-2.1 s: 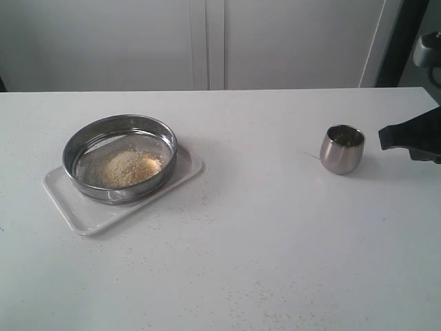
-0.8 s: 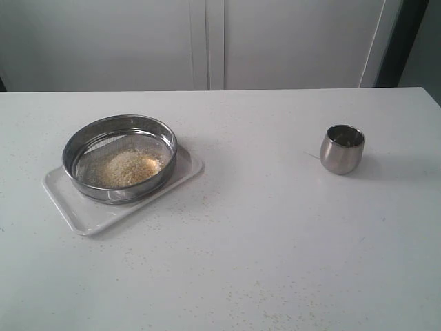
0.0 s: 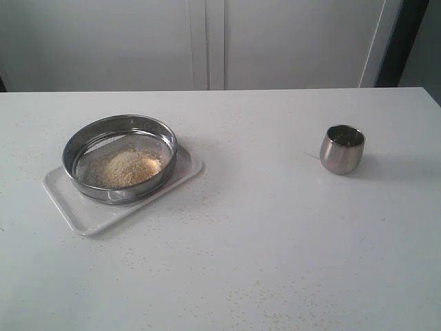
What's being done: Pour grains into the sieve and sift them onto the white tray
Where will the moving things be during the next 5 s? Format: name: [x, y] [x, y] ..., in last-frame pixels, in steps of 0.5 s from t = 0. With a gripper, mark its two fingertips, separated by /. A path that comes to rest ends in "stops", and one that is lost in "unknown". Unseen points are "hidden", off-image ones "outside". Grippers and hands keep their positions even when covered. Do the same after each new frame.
robot's left gripper: outside outside outside outside outside outside outside outside outside [17, 118]/[19, 118] [63, 122]/[66, 122]

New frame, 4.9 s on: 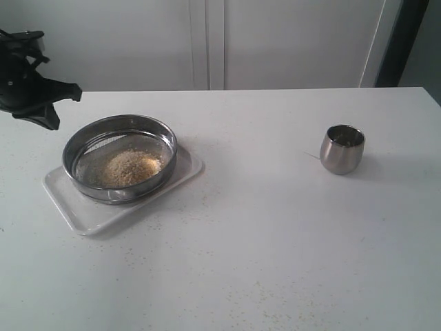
round metal sieve: [120, 159] [120, 159] [120, 159] [120, 159] [120, 160] [118, 166] [114, 160] [108, 157] [97, 161] [100, 157] [115, 147]
robot's left gripper: [56, 121]/[58, 120] [60, 138]/[71, 136] [51, 138]/[74, 135] [57, 159]/[79, 156] [59, 166]/[79, 163] [67, 164]/[76, 162] [62, 154]/[68, 153] [57, 155]/[63, 155] [51, 159]/[57, 158] [64, 154]/[70, 153] [66, 146]/[71, 144]

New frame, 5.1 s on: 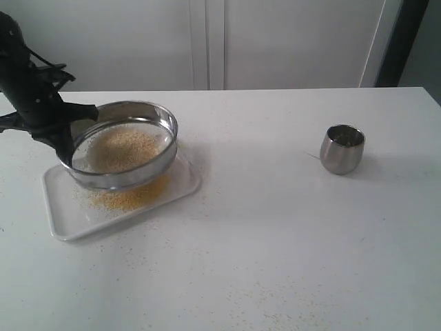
round metal sieve: [118, 146] [105, 157] [104, 162] [108, 154] [113, 152] [110, 153] [116, 154] [109, 150] [115, 157] [123, 157] [129, 153]
robot's left gripper: [66, 149]/[72, 147] [53, 152]/[59, 150] [67, 152]/[73, 150] [71, 161]/[77, 159] [53, 147]/[59, 146] [60, 156]/[66, 154] [69, 155]/[75, 154] [49, 156]/[55, 154] [43, 160]/[49, 158] [58, 159]/[64, 157] [51, 159]/[58, 157]

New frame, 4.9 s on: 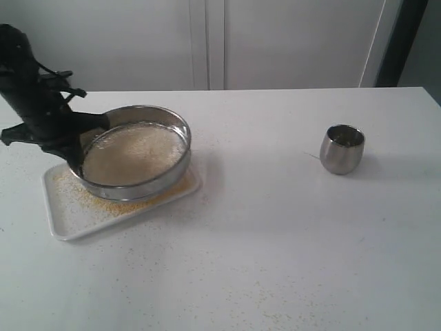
round metal sieve: [130, 153] [121, 154] [106, 150] [104, 150] [123, 154] [111, 153] [116, 162] [134, 160] [111, 154] [94, 158] [105, 159]
robot's left gripper: [71, 157]/[78, 155] [48, 159]/[55, 157] [47, 152]/[53, 150] [68, 165]/[74, 163] [55, 160]/[61, 158] [43, 155]/[49, 153] [67, 168]/[73, 166] [60, 162]/[66, 160] [55, 161]/[61, 159] [33, 165]/[39, 163] [50, 166]/[57, 164]

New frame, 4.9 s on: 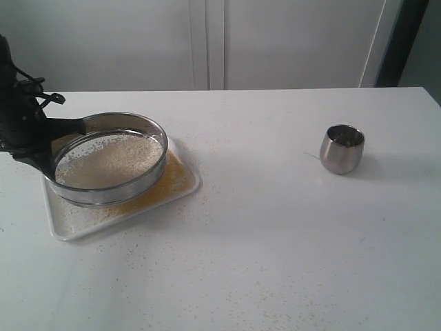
round metal sieve: [105, 159] [105, 159] [106, 160] [113, 163] [122, 167] [132, 171] [163, 182] [210, 196] [245, 208] [274, 220] [286, 225]
robot's left gripper: [50, 165]/[57, 163] [50, 166]/[57, 164] [51, 166]/[57, 164] [51, 165]/[58, 163] [57, 166]/[63, 164] [66, 170]/[73, 169] [112, 173]/[118, 173] [164, 179]/[170, 179] [207, 186]/[213, 186] [232, 198]/[238, 198] [231, 206]/[237, 206]

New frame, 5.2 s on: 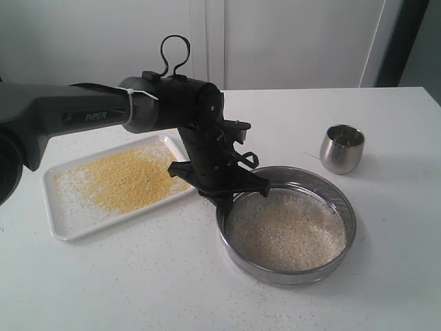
robot's left gripper: [231, 206]/[237, 206] [227, 204]/[246, 205] [221, 203]/[254, 204] [222, 196]/[255, 198] [221, 178]/[241, 179] [198, 163]/[201, 163] [146, 153]/[149, 153] [97, 134]/[99, 134] [9, 136]/[12, 135] outside outside

